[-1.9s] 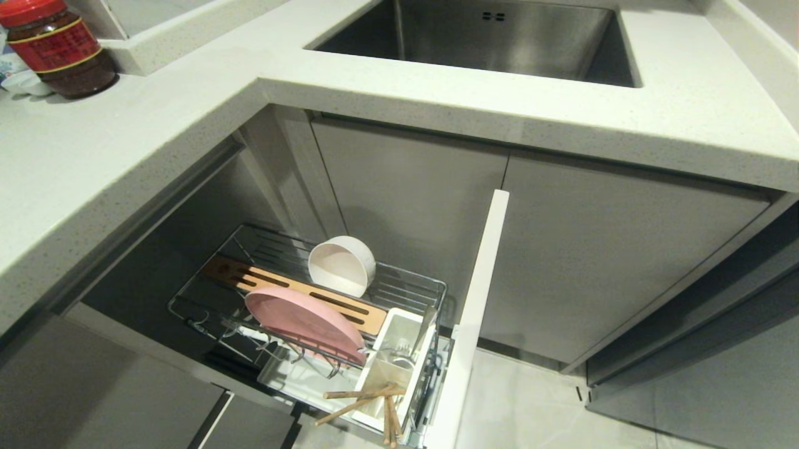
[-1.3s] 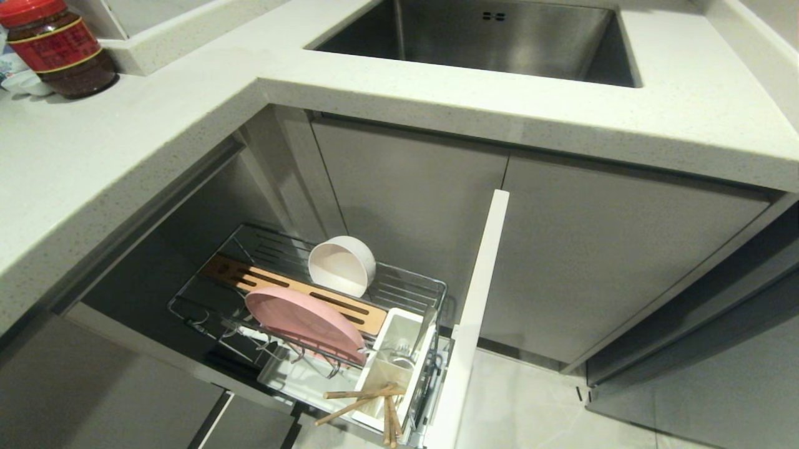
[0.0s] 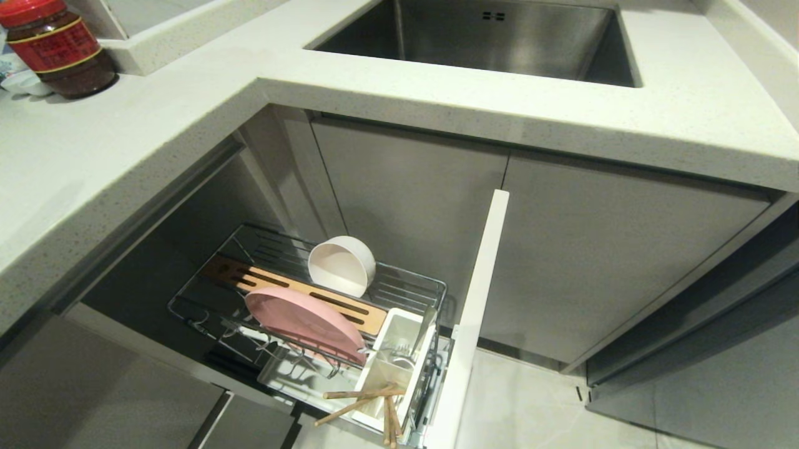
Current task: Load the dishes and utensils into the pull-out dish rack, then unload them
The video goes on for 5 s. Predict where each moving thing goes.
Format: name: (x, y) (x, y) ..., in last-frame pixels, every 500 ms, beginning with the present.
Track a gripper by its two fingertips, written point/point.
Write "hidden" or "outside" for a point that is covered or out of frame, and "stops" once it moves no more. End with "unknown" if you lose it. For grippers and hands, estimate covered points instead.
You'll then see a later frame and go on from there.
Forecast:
pink plate: (306, 326) (306, 326) (306, 326) (306, 326) (306, 326) (306, 326) (306, 326) (305, 325) (301, 320) (292, 302) (276, 268)
robot's left gripper: outside outside (209, 193)/(211, 192) (270, 281)/(272, 280) (274, 312)/(310, 296) (269, 315)/(328, 285) (280, 317)/(341, 284) (290, 313)/(333, 290) (304, 298)/(316, 291) (301, 285)/(314, 278) (284, 247)/(293, 241)

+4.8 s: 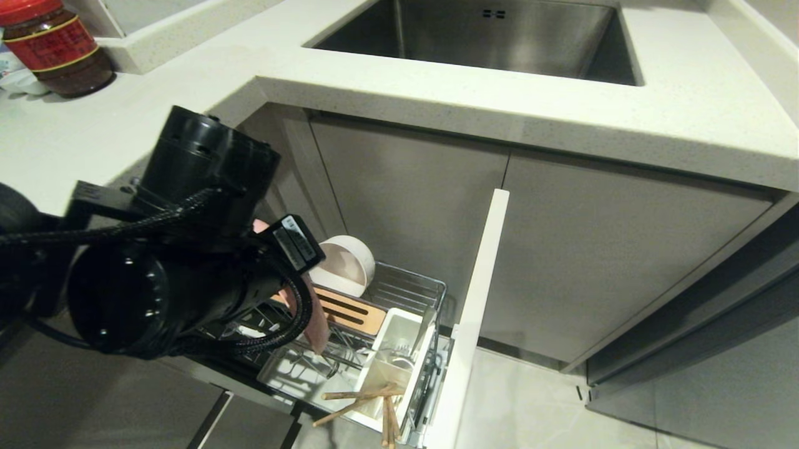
pink plate: (283, 286) (257, 236) (122, 110) (17, 69) (0, 120) hidden hidden hidden hidden hidden hidden
robot's left gripper: (293, 264)/(302, 259) (252, 208)/(261, 200) (91, 65)/(97, 51) outside outside outside outside outside outside outside outside

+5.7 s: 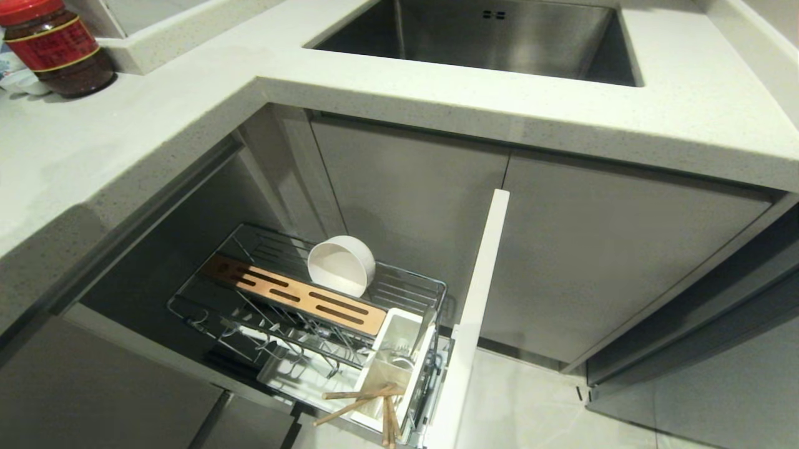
white bowl: (341, 266) (341, 266) (341, 266) (341, 266) (341, 266) (341, 266) (341, 266) (339, 265) (328, 262) (317, 236) (156, 125)
robot's left gripper: outside (189, 157)/(190, 156) (279, 216)/(280, 215) (320, 248)/(321, 247) (332, 262)/(340, 257) (328, 258)/(362, 235) (335, 260)/(378, 231) (345, 256)/(371, 239) (357, 245)/(358, 244) (348, 217)/(349, 216) (257, 104)/(258, 102)

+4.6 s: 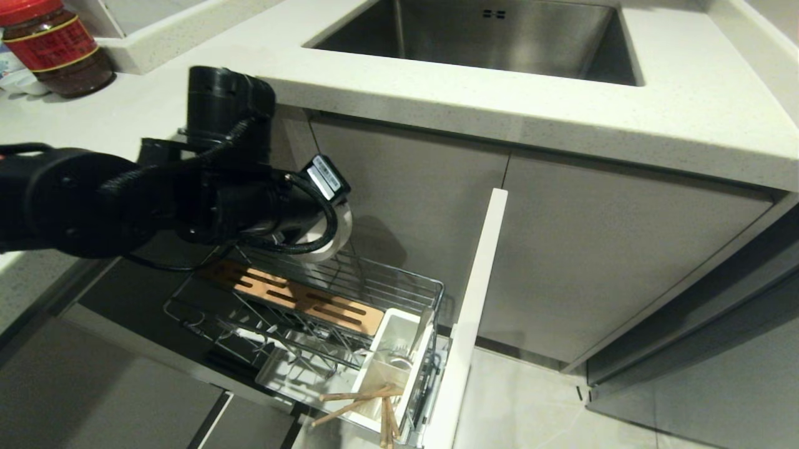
white bowl: (316, 228) (116, 100) hidden hidden hidden hidden hidden hidden hidden hidden hidden
robot's left gripper: (342, 203)/(343, 203) (200, 57)/(200, 56) outside outside outside outside outside outside outside outside (39, 47)/(39, 46)

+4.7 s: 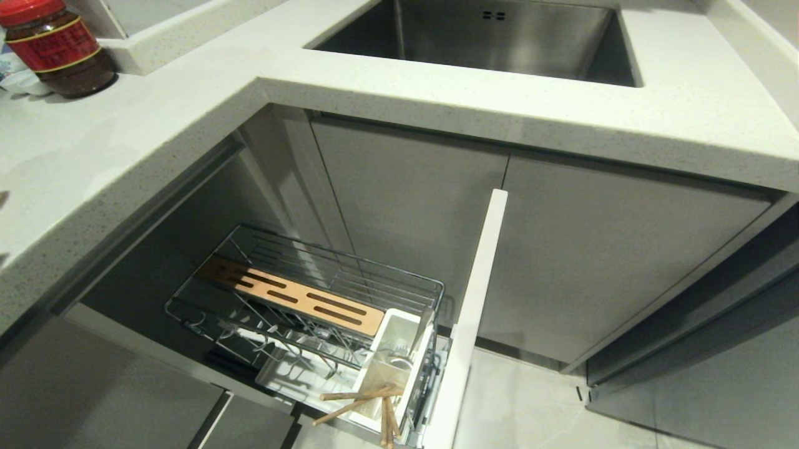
robot's left gripper: outside (135, 135)/(136, 134) (250, 308)/(252, 308) (296, 382)/(298, 382) (296, 405)/(332, 402) (296, 424)/(354, 419) (296, 429)/(361, 423) (298, 428)/(365, 419) (326, 428)/(351, 423) (344, 428)/(349, 427) (323, 423)/(328, 422)

